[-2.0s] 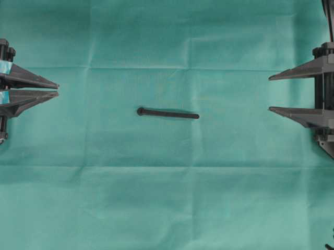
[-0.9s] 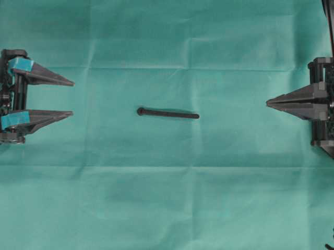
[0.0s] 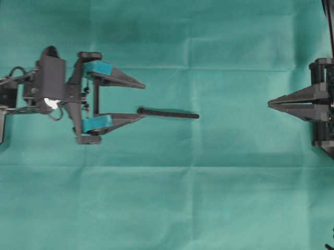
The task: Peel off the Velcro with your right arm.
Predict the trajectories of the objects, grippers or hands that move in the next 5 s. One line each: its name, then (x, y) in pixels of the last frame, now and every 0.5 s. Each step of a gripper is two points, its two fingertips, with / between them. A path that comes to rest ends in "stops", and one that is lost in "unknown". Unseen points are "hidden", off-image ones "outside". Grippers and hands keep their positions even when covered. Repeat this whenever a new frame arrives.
black Velcro strap: (168, 114) (168, 114) (168, 114) (168, 114) (168, 114) (168, 114) (169, 112) (173, 108) (174, 119) (169, 124) (162, 122)
robot's left gripper: (149, 86)/(148, 121) (170, 90)/(169, 123) (177, 97)/(176, 127) (174, 101)/(173, 130) (172, 100)/(173, 127) (172, 99)/(174, 124) (173, 107)/(174, 116) (175, 109)/(175, 112) (177, 126)/(177, 130) (171, 128)/(171, 132) (160, 124)/(160, 128)
robot's right gripper: (275, 107)/(275, 106) (275, 108)/(275, 107) (275, 108)/(275, 107) (275, 108)/(275, 106) (275, 108)/(275, 107) (275, 109)/(275, 108) (275, 109)/(275, 108) (275, 110)/(275, 108) (275, 111)/(275, 105) (267, 117)/(266, 100) (238, 119)/(237, 101)

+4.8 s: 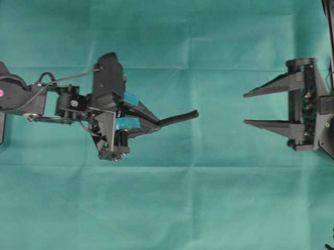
black Velcro strap: (163, 123) (159, 121) (155, 119) (151, 118) (151, 118) (151, 117) stops
robot's left gripper: (164, 126)/(164, 130) (156, 123)/(157, 126) (151, 120)/(152, 124) (151, 120)/(151, 124) (150, 120)/(150, 124) (150, 119)/(150, 122) stops
robot's right gripper: (250, 119)/(249, 101) (225, 114)/(224, 96) (209, 111)/(209, 93) (197, 112)/(197, 95) (192, 114)/(192, 97) (188, 117)/(187, 101) (190, 118)/(189, 102) (190, 118)/(189, 102) (187, 119)/(186, 103) (186, 112)/(185, 107) (185, 110)/(185, 109)

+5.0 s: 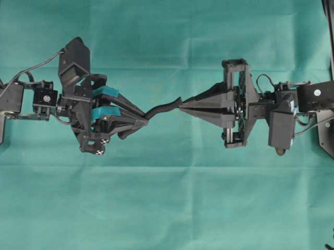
black Velcro strap: (149, 115) (149, 115) (150, 113) (151, 113) (151, 113) (151, 114) (149, 116) (147, 118) (146, 121) stops
robot's left gripper: (150, 117)/(150, 120) (150, 117)/(150, 120) (151, 116)/(151, 120) (151, 115)/(152, 118) (152, 113)/(152, 117) (152, 111)/(152, 115) stops
robot's right gripper: (185, 109)/(185, 109) (185, 110)/(185, 109) (179, 112)/(179, 112) (169, 117)/(169, 116) (160, 125)/(160, 125) (153, 134)/(153, 134) (144, 146)/(144, 145) (146, 155)/(145, 154) (147, 165)/(147, 164) (150, 170)/(150, 170) (155, 168)/(154, 167)

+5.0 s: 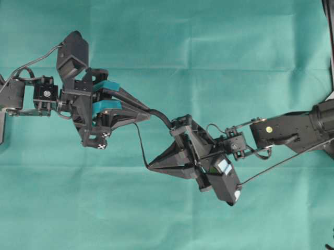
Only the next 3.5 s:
black Velcro strap: (146, 123) (149, 121) (151, 120) (152, 121) (149, 126) (148, 131) stops
robot's left gripper: (152, 109)/(153, 112) (152, 109)/(152, 113) (150, 111)/(151, 114) (150, 113)/(150, 117) (147, 120)/(147, 124) (145, 127)/(145, 131) stops
robot's right gripper: (154, 168)/(154, 167) (167, 170)/(162, 159) (181, 166)/(176, 155) (185, 163)/(181, 152) (191, 143)/(188, 131) (204, 121)/(203, 108) (207, 117)/(207, 104) (207, 117)/(208, 104)

